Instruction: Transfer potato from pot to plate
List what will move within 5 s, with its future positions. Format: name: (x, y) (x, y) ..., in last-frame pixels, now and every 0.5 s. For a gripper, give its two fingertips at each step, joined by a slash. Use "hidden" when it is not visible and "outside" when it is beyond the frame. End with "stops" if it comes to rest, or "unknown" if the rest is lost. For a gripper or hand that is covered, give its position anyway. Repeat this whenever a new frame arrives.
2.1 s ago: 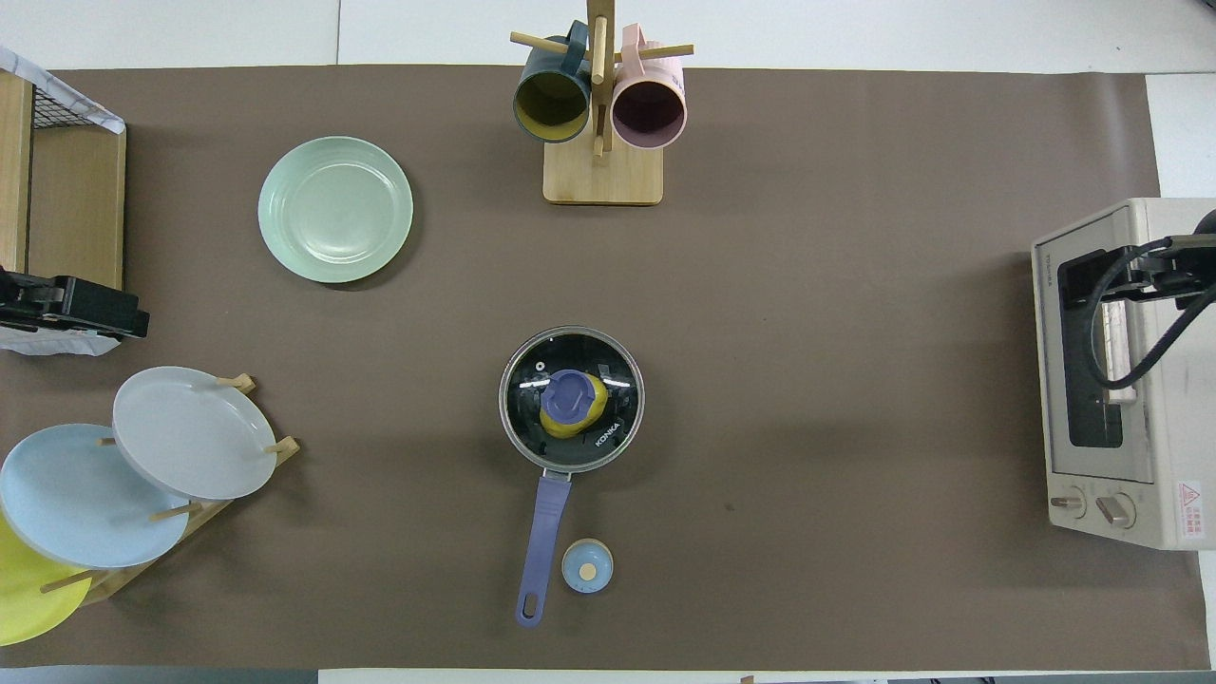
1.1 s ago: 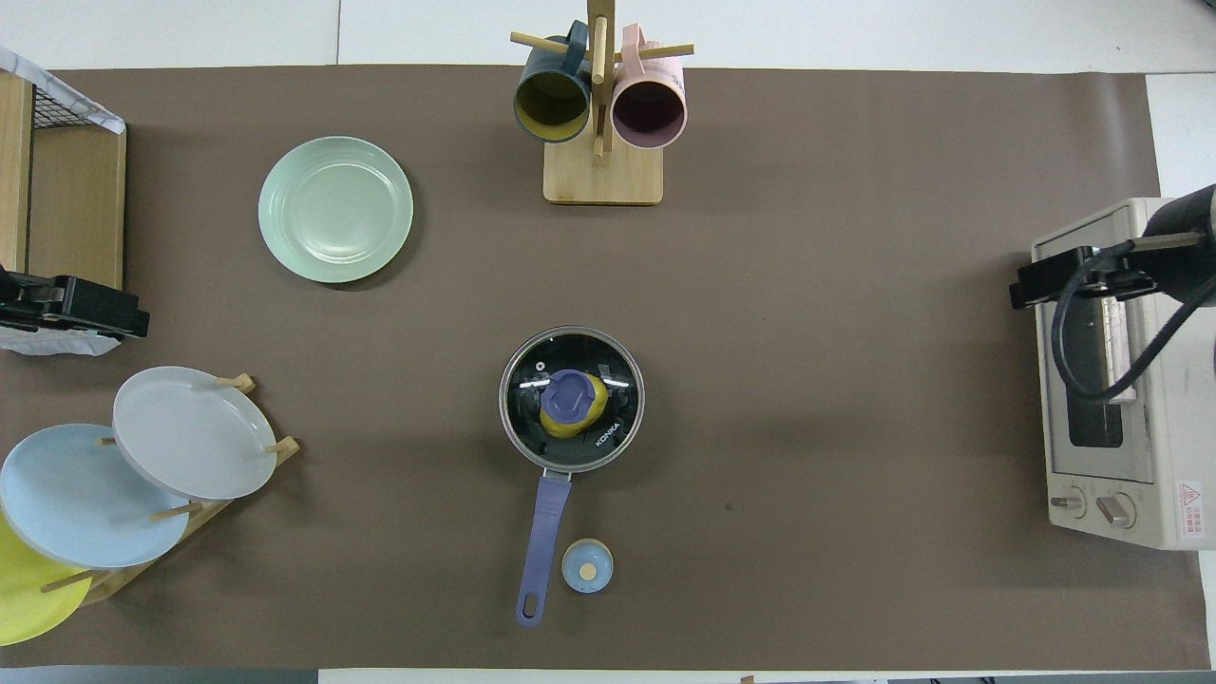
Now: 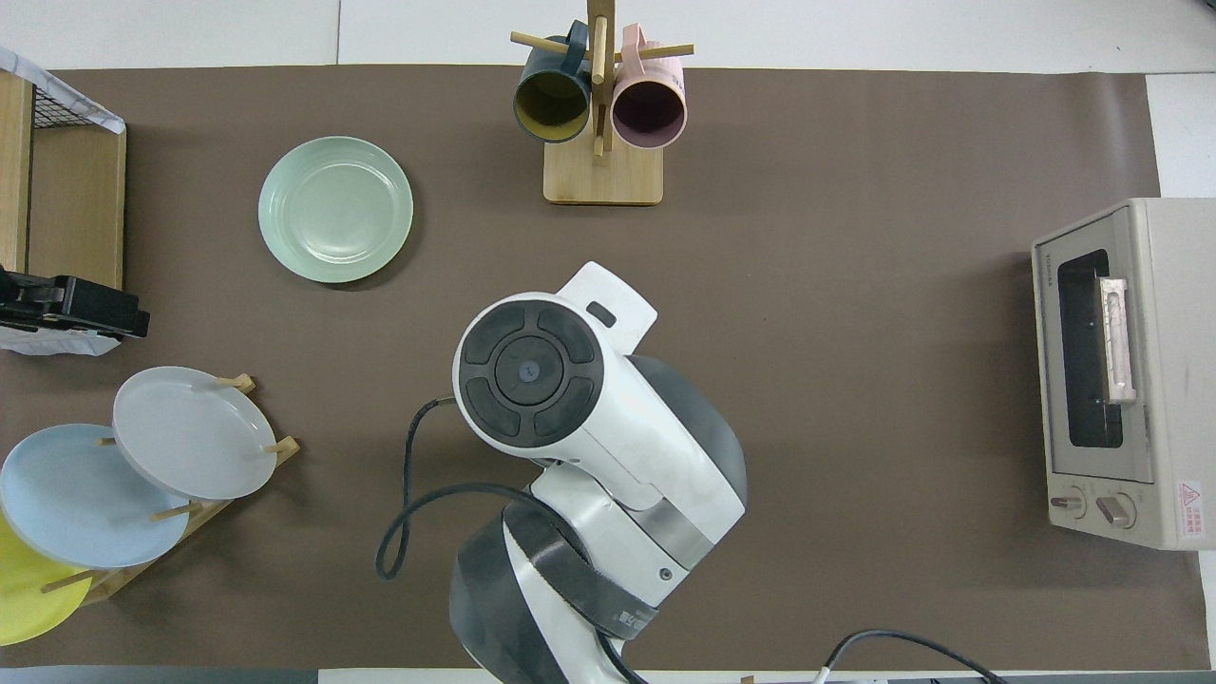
glass lid with purple knob: hidden (572, 399) (572, 399) (572, 399) (572, 399) (572, 399) (572, 395) (581, 388) (733, 285) (860, 247) (885, 257)
robot's left gripper: (135, 322)/(32, 318) (135, 322)/(32, 318) (135, 322)/(32, 318) (135, 322)/(32, 318) (135, 322)/(32, 318) (136, 322)/(34, 318) (133, 322)/(31, 318) (145, 320)/(43, 317) (218, 324)/(115, 326) (413, 363)/(316, 373) (564, 393)/(482, 402)
robot's right gripper: (605, 378)/(518, 388) (618, 398)/(539, 411) (613, 400)/(537, 413) (612, 390)/(538, 405) (608, 387)/(534, 401) (599, 388)/(542, 399) (594, 384)/(542, 394) (605, 373)/(552, 384) (755, 263)/(703, 280) (888, 224)/(841, 243) (912, 235)/(869, 253)

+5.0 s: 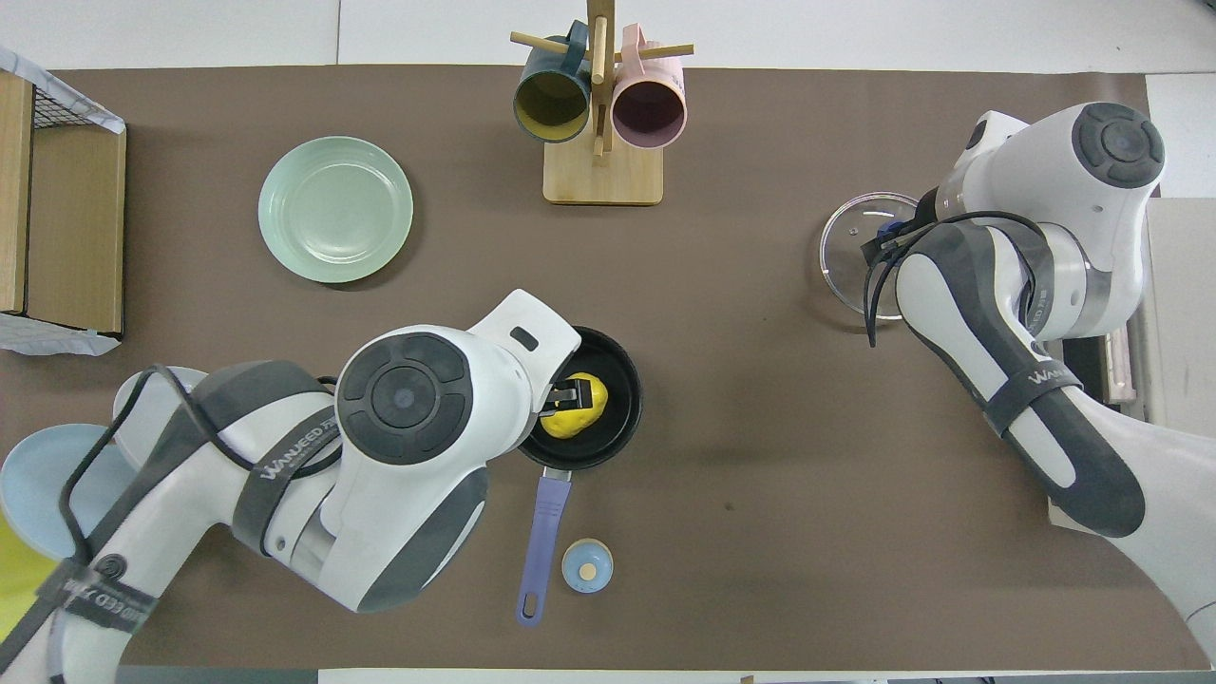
yellow potato: (574, 405) (574, 405) hidden hidden hidden hidden hidden hidden hidden (485, 377) (356, 271)
robot's left gripper: (563, 393)/(482, 402) (591, 379)/(519, 388) (597, 377)/(530, 386) (598, 377)/(531, 386) (601, 386)/(534, 392) (597, 390)/(538, 395) (583, 386)/(546, 389) (582, 385)/(544, 389) (571, 379)/(532, 384) (516, 331)/(471, 339) (357, 219)/(314, 226)
robot's right gripper: (912, 235)/(869, 253) (901, 242)/(859, 259) (923, 228)/(859, 253) (1055, 275)/(966, 292) (1082, 296)/(986, 303) (1089, 302)/(994, 308) (1117, 302)/(1018, 308) (1143, 304)/(1043, 306) (1126, 302)/(1028, 307) (1160, 298)/(1059, 299) (1171, 299)/(1069, 299)

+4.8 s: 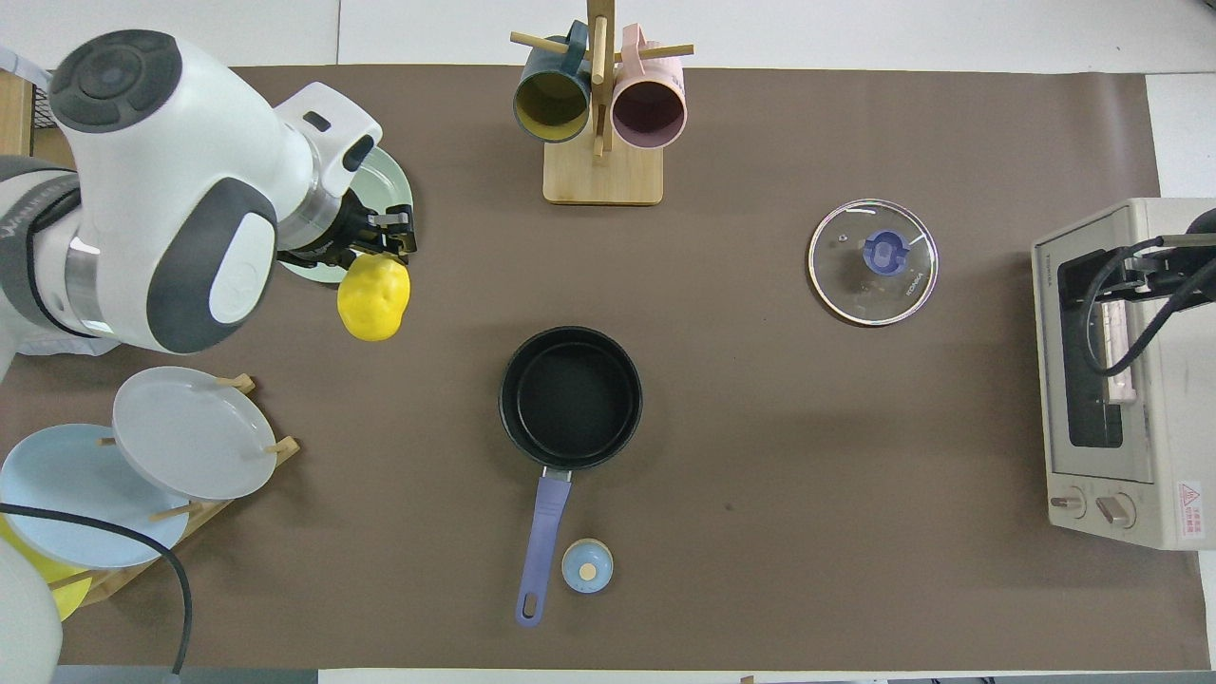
yellow potato: (374, 296) (316, 214) (322, 214) stops
robot's left gripper: (401, 254)/(357, 261) (331, 174)/(294, 180) (340, 176)/(305, 182) (344, 181)/(304, 188) (279, 146)/(206, 161) (130, 207)/(28, 222) (141, 316)/(38, 326) (168, 304)/(68, 312) (138, 347)/(31, 356) (146, 347)/(39, 354) (152, 349)/(45, 355)

